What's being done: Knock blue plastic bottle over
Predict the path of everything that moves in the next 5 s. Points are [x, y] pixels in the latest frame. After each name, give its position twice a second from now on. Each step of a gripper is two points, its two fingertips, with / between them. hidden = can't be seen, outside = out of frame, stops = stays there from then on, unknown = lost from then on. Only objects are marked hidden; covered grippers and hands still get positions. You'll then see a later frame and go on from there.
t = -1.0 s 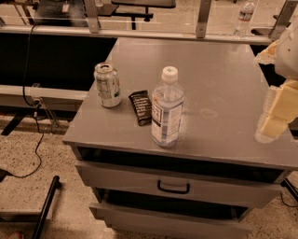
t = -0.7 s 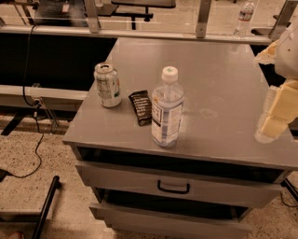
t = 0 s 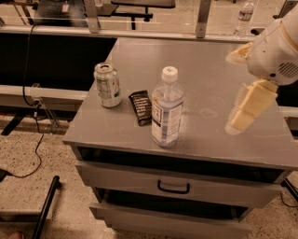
clear plastic bottle with blue-white label: [167, 110] [167, 110] [167, 110] [167, 109] [165, 105] [168, 93] [176, 63] [190, 49] [214, 41] [216, 44] [213, 63]
white robot gripper with yellow fingers: [231, 130]/[227, 58] [198, 129]/[193, 65] [178, 131]/[171, 74] [171, 124]/[168, 79] [164, 115]/[167, 86] [166, 103]/[168, 75] [171, 75]/[172, 48] [183, 62]/[185, 39] [206, 53]/[208, 31] [208, 57]/[210, 35] [205, 76]/[207, 55]

